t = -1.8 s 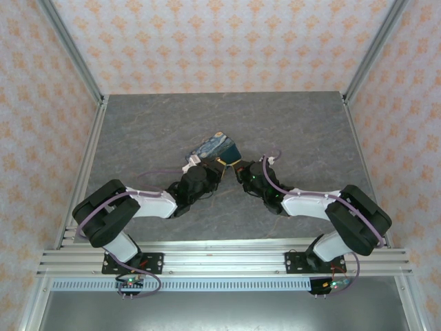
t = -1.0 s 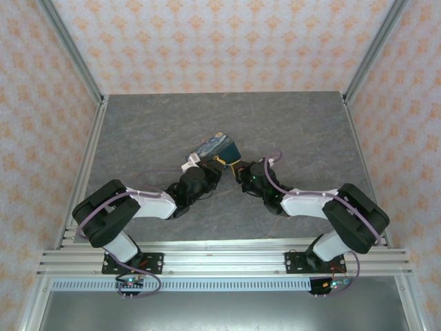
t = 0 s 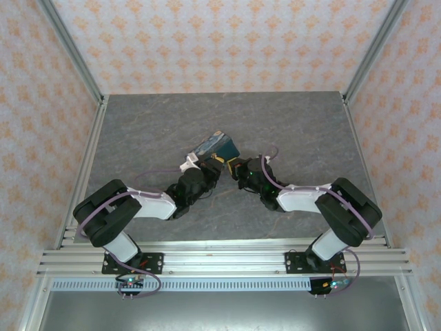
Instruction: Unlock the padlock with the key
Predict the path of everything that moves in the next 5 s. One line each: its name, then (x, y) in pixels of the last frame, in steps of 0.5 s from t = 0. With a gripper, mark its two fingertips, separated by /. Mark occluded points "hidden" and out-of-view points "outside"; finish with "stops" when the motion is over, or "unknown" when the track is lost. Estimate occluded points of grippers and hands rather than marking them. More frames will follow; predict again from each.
blue Starry Night tin box: (214, 151) (214, 156) (213, 160) (213, 165) stops
small blue padlock: (223, 162) (220, 166) (218, 171) stops
small silver key: (227, 162) (226, 166) (226, 171) (226, 175) (224, 174) stops
robot's left gripper: (223, 162)/(223, 161) (223, 167)/(223, 166) (217, 172)/(217, 171) stops
robot's right gripper: (229, 162)/(229, 162) (235, 167)/(235, 167) (239, 171)/(239, 171) (230, 173)/(230, 173) (226, 170)/(226, 170) stops

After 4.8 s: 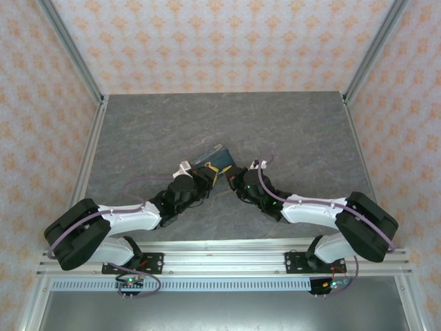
small blue padlock: (217, 173) (217, 172) (217, 172) (217, 171) (217, 172) (217, 174) (219, 177) hidden hidden (217, 185) (217, 185)
small silver key: (222, 172) (222, 171) (221, 171) (222, 171) (225, 174) (227, 176) (236, 181) (241, 181) (235, 178) (229, 174) (228, 173)
robot's left gripper: (217, 171)/(217, 170) (217, 170)/(218, 169) (217, 169)/(217, 168) (217, 170)/(217, 169) (218, 171)/(218, 170) (217, 173)/(217, 172) (222, 178)/(223, 177) (218, 187)/(224, 183) (215, 177)/(221, 171) (221, 174)/(224, 169) (226, 176)/(229, 172)
robot's right gripper: (225, 170)/(225, 170) (225, 168)/(225, 168) (225, 168)/(225, 168) (224, 170)/(224, 170) (224, 173)/(224, 173) (230, 172)/(230, 172) (240, 175)/(240, 175) (246, 180)/(246, 180) (239, 172)/(239, 172) (234, 170)/(234, 170) (234, 169)/(234, 170)

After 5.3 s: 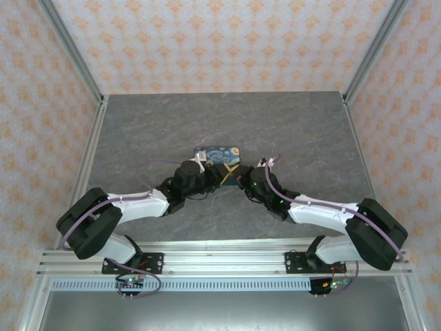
small silver key: (229, 172) (242, 162) (251, 154) (243, 151) (239, 151) (237, 152) (236, 153) (237, 155) (239, 157) (241, 158) (244, 158)
robot's left gripper: (229, 172)/(230, 170) (231, 169)/(231, 169) (229, 159)/(229, 159) (232, 152)/(232, 152) (236, 154)/(236, 154) (237, 156)/(237, 156) (236, 156)/(236, 156) (238, 156)/(238, 156) (239, 158)/(239, 158) (239, 156)/(239, 156) (234, 154)/(239, 150)
robot's right gripper: (234, 169)/(234, 169) (235, 168)/(235, 168) (255, 153)/(260, 161) (243, 152)/(246, 154) (240, 151)/(242, 153) (239, 151)/(240, 153) (238, 154)/(240, 155) (239, 156)/(240, 156) (240, 158)/(241, 159) stops

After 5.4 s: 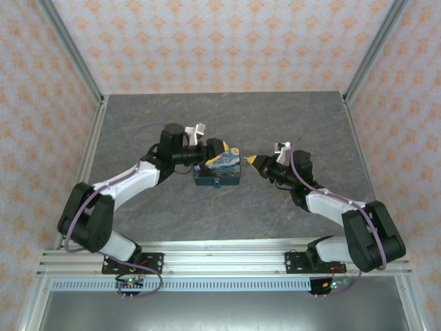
blue Starry Night tin box: (217, 165) (217, 165) (217, 165) (216, 161) (215, 158) (215, 156) (217, 153) (218, 152) (219, 150) stops
small silver key: (247, 159) (240, 166) (238, 172) (237, 169) (236, 166) (235, 165) stops
robot's left gripper: (220, 156)/(228, 149) (203, 196)/(217, 192) (209, 188)/(220, 186) (212, 182)/(222, 183) (217, 175)/(226, 175) (212, 176)/(223, 175) (213, 172)/(224, 171) (211, 171)/(223, 171) (220, 169)/(229, 168) (221, 168)/(228, 165) (219, 169)/(225, 165)
robot's right gripper: (249, 160)/(250, 160) (243, 167)/(243, 167) (240, 172)/(240, 172) (240, 170)/(240, 170) (239, 167)/(239, 167) (238, 166)/(238, 166) stops

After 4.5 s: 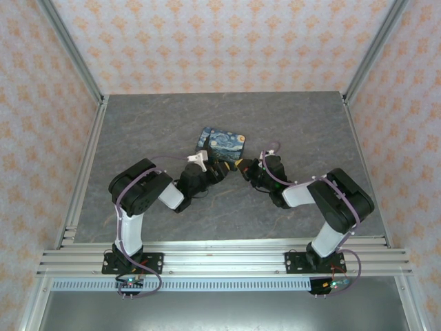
small silver key: (234, 163) (234, 162) (234, 162) (234, 162) (234, 165) (235, 168) (236, 173) (238, 177) (235, 169) (233, 169) (231, 166)
robot's right gripper: (237, 164)/(237, 164) (237, 163)/(237, 163) (237, 163)/(237, 163) (237, 163)/(237, 163) (237, 165)/(237, 165) (237, 168)/(237, 168) (239, 175)/(239, 175) (241, 179)/(241, 179) (239, 171)/(239, 171) (236, 170)/(236, 170) (235, 168)/(235, 168)

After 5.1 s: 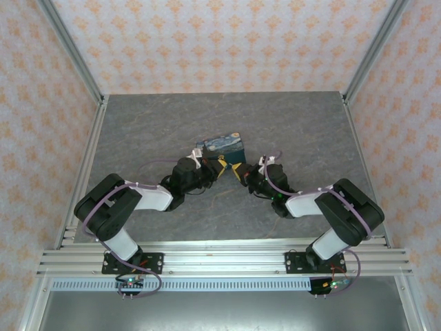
small silver key: (231, 165) (230, 166) (229, 166) (229, 167) (230, 169) (230, 169) (229, 169) (228, 168) (226, 166) (224, 163) (222, 162)
robot's right gripper: (234, 167)/(234, 167) (233, 169)/(233, 169) (232, 168)/(232, 168) (232, 168)/(232, 168) (233, 170)/(233, 170) (234, 171)/(234, 171) (233, 171)/(233, 171) (231, 170)/(231, 170) (229, 168)/(229, 168) (227, 165)/(227, 165) (226, 163)/(226, 163)

